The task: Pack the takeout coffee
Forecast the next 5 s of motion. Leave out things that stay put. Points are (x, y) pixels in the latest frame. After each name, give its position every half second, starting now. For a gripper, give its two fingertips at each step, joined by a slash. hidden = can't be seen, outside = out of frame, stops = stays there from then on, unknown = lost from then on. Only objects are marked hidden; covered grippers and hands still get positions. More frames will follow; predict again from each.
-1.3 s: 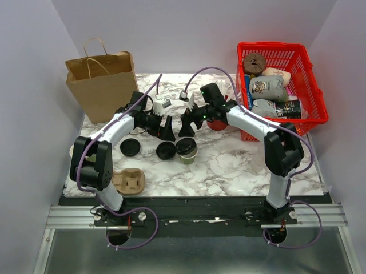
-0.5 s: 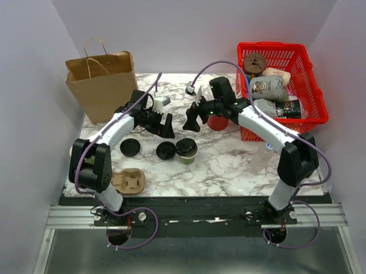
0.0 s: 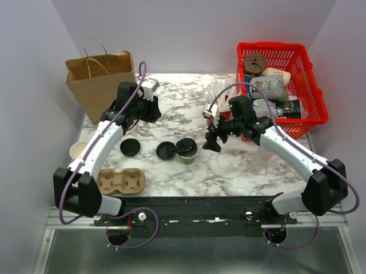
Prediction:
robot's left gripper: (156, 112)/(161, 115) (165, 132)/(170, 134) (171, 137)/(175, 139) (173, 138)/(177, 141) (173, 138)/(177, 140) (173, 135)/(177, 137) stops
robot's right gripper: (203, 147)/(208, 129) (204, 156)/(206, 138) (199, 156)/(202, 140) (196, 153)/(201, 139) (195, 152)/(200, 139) (194, 152)/(200, 139) (196, 150)/(202, 136) (190, 139)/(195, 126) (187, 140)/(193, 129) (188, 143)/(195, 133) (189, 145)/(196, 135)

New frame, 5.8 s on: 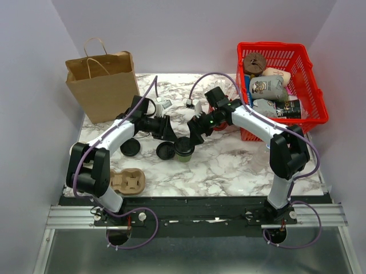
robot's left gripper: (175, 139)/(178, 140) (177, 140)/(179, 140) (177, 141)/(179, 141) (177, 140)/(179, 141) (173, 136)/(177, 138) (169, 146)/(174, 148) (171, 150)/(176, 151) (173, 152)/(178, 153) (173, 154)/(177, 155) (173, 148)/(179, 150) (165, 134)/(172, 138)
robot's right gripper: (189, 145)/(196, 135) (189, 147)/(195, 137) (188, 149)/(194, 140) (189, 147)/(194, 136) (190, 146)/(191, 132) (187, 151)/(184, 134) (187, 156)/(183, 139) (186, 155)/(182, 140) (185, 156)/(182, 140) (186, 154)/(184, 137) (190, 142)/(191, 124)

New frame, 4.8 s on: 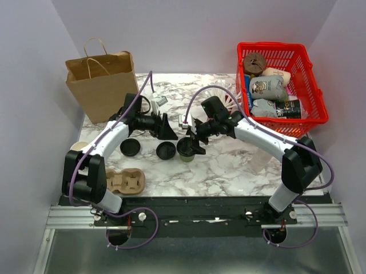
robot's left gripper: (172, 134)/(178, 138) (160, 141)/(165, 150) (165, 153)/(167, 163) (168, 153)/(169, 160) (168, 157)/(168, 158) (155, 151)/(155, 151) (133, 151)/(133, 151) (133, 149)/(135, 152) (132, 128)/(145, 142) (127, 120)/(143, 129) (125, 119)/(141, 128)
robot's right gripper: (188, 153)/(187, 135) (195, 133)/(198, 115) (200, 133)/(206, 114) (201, 133)/(207, 114) (200, 133)/(207, 115) (200, 129)/(207, 111) (198, 127)/(205, 109) (201, 136)/(203, 116) (195, 141)/(191, 121) (189, 149)/(181, 131) (176, 160)/(166, 143)

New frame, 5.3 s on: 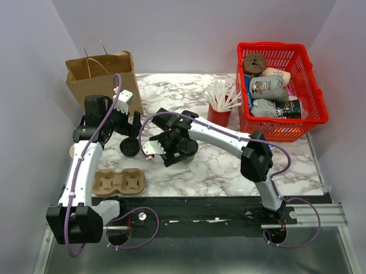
green coffee cup with black lid: (187, 150) (187, 149) (192, 148) (206, 144) (221, 142) (220, 140) (221, 137) (223, 133) (226, 132) stops
robot's left gripper: (127, 119)/(143, 127) (128, 119)/(145, 127) (130, 119)/(146, 126) (132, 118)/(147, 125) (133, 119)/(148, 126) (133, 119)/(148, 126) (134, 117)/(149, 124) stops
robot's right gripper: (175, 163)/(165, 147) (184, 164)/(173, 151) (190, 161)/(180, 149) (206, 158)/(199, 145) (215, 157)/(208, 143) (222, 154)/(215, 139) (220, 145)/(213, 129) (219, 141)/(214, 127) (219, 137)/(216, 125) (218, 136)/(216, 121) (212, 137)/(208, 121)

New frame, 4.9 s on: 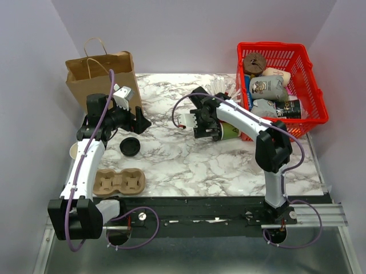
green coffee cup with black lid: (228, 131) (226, 131) (226, 131) (225, 131) (225, 131) (224, 130) (222, 130) (220, 132) (218, 131) (214, 135) (209, 145)
robot's left gripper: (136, 116)/(151, 122) (136, 116)/(151, 123) (136, 116)/(151, 123) (137, 118)/(151, 124) (137, 118)/(152, 124) (138, 117)/(152, 123) (138, 119)/(152, 125) (135, 123)/(148, 131) (133, 126)/(147, 134) stops
robot's right gripper: (211, 136)/(207, 120) (216, 139)/(212, 124) (216, 141)/(212, 126) (217, 139)/(212, 124) (217, 138)/(212, 124) (215, 133)/(212, 118) (210, 131)/(213, 116) (211, 130)/(216, 117) (210, 129)/(215, 115) (205, 131)/(211, 119) (200, 142)/(206, 130)

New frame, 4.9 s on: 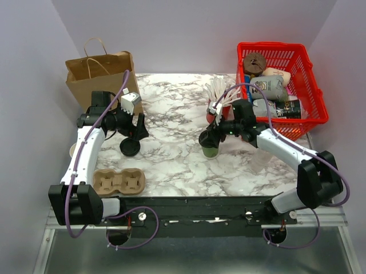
green coffee cup with black lid: (209, 144) (208, 145) (208, 145) (209, 145) (213, 144) (222, 138) (228, 135) stops
robot's left gripper: (135, 126)/(148, 134) (137, 130)/(150, 138) (165, 143)/(173, 158) (190, 155)/(192, 156) (204, 154)/(204, 154) (216, 147)/(216, 147) (224, 146)/(224, 146) (197, 136)/(203, 140) (128, 137)/(140, 145) (112, 169)/(125, 174) (113, 158)/(114, 173)
robot's right gripper: (201, 142)/(206, 129) (199, 144)/(205, 131) (203, 137)/(210, 121) (219, 116)/(234, 102) (226, 116)/(243, 103) (229, 118)/(246, 105) (230, 118)/(247, 105) (226, 113)/(243, 100) (219, 106)/(234, 92) (218, 108)/(233, 95) (217, 110)/(231, 97)

